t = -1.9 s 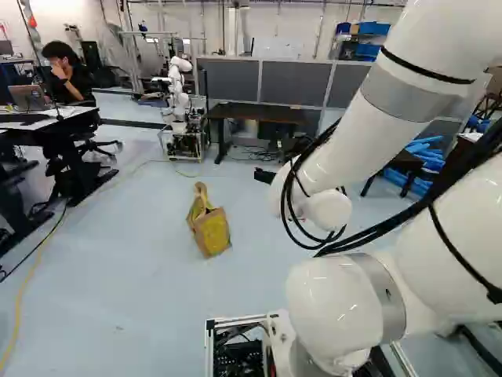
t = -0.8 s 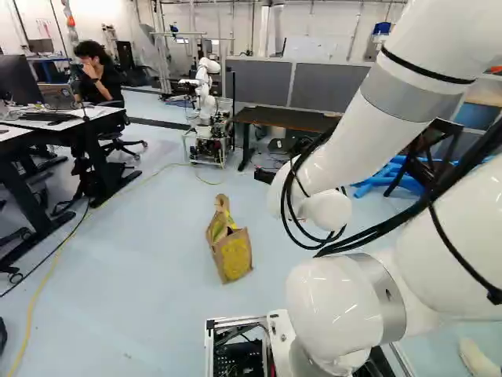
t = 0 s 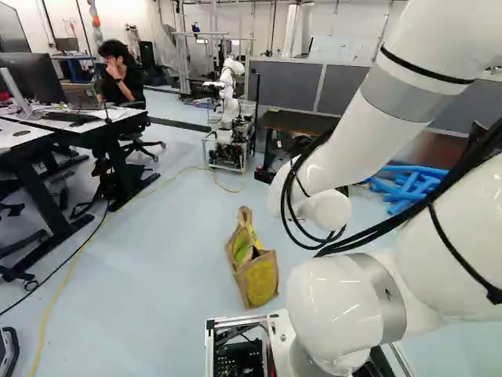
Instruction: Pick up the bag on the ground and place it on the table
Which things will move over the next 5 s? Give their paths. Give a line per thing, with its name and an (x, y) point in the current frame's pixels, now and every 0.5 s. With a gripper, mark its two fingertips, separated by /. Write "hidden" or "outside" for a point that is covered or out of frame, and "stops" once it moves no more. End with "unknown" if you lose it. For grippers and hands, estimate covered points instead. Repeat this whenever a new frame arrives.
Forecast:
robot's right gripper: (260, 170)/(294, 169) (260, 170)/(294, 169) (260, 171)/(294, 170) (260, 174)/(292, 173) (259, 184)/(290, 183) (259, 193)/(289, 192) (258, 202)/(287, 201) (257, 210)/(285, 209) (257, 217)/(284, 216) (255, 224)/(282, 223) (252, 229)/(278, 227)

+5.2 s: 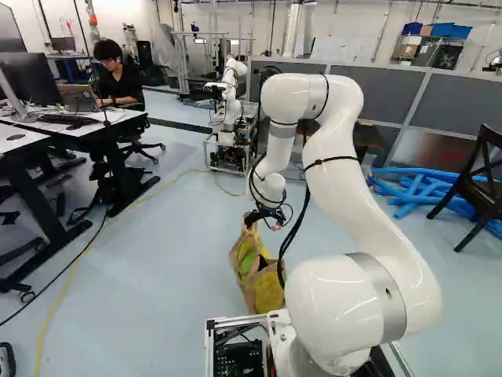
robot's right gripper: (251, 231)/(277, 228) (250, 233)/(274, 231) (249, 238)/(274, 236) (249, 244)/(273, 241) (249, 250)/(271, 243) (249, 254)/(271, 247) (249, 258)/(270, 251) (254, 259)/(265, 256) (259, 256)/(260, 255) (260, 253)/(261, 253) (261, 249)/(262, 249)

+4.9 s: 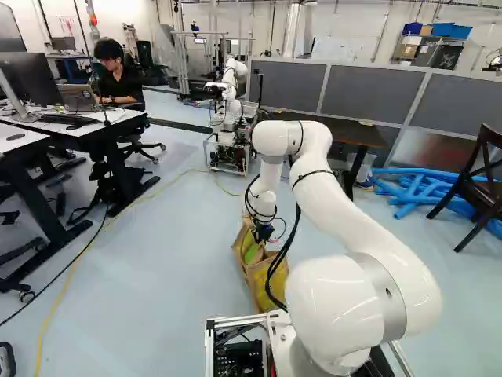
burlap tote bag with yellow print: (261, 267) (262, 263) (263, 262) (265, 263) (268, 264) (269, 261) (270, 258) (271, 256) (273, 254) (275, 250) (277, 246)
robot's right gripper: (261, 250)/(262, 250) (261, 245)/(262, 245) (263, 245)/(264, 245) (265, 249)/(266, 248) (267, 251)/(268, 251) (268, 244)/(269, 244) (268, 239)/(270, 239) (269, 235)/(271, 235) (271, 233)/(272, 233) (273, 229)/(274, 229) (275, 225)/(277, 225)

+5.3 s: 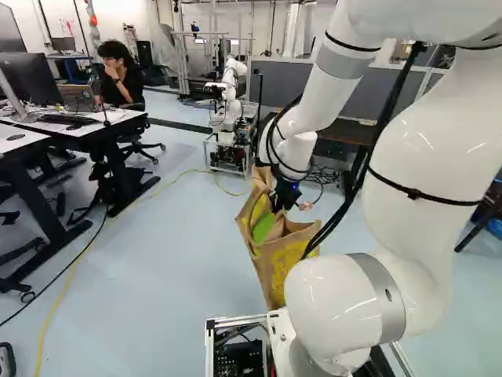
burlap tote bag with yellow print: (278, 244) (282, 238) (285, 231) (289, 225) (292, 217) (295, 209) (298, 200) (300, 192) (302, 185) (303, 180) (304, 179)
robot's right gripper: (277, 222)/(278, 222) (280, 217)/(281, 216) (283, 210)/(284, 210) (286, 203)/(287, 203) (288, 196)/(290, 196) (291, 188)/(292, 188) (292, 179)/(294, 179) (293, 170)/(295, 170) (295, 162)/(297, 162) (297, 156)/(298, 156) (297, 156)/(298, 156)

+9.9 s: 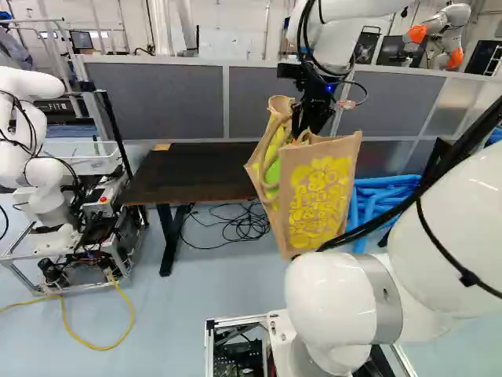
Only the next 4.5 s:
burlap tote bag with yellow print: (304, 179) (303, 178) (301, 175) (294, 170) (286, 170) (279, 167) (278, 170) stops
robot's right gripper: (297, 156)/(298, 156) (297, 156)/(298, 156) (295, 154)/(297, 154) (290, 150)/(291, 150) (284, 151)/(285, 151) (278, 150)/(279, 150) (275, 153)/(276, 153) (270, 153)/(281, 153) (263, 144)/(291, 144) (264, 136)/(293, 136)

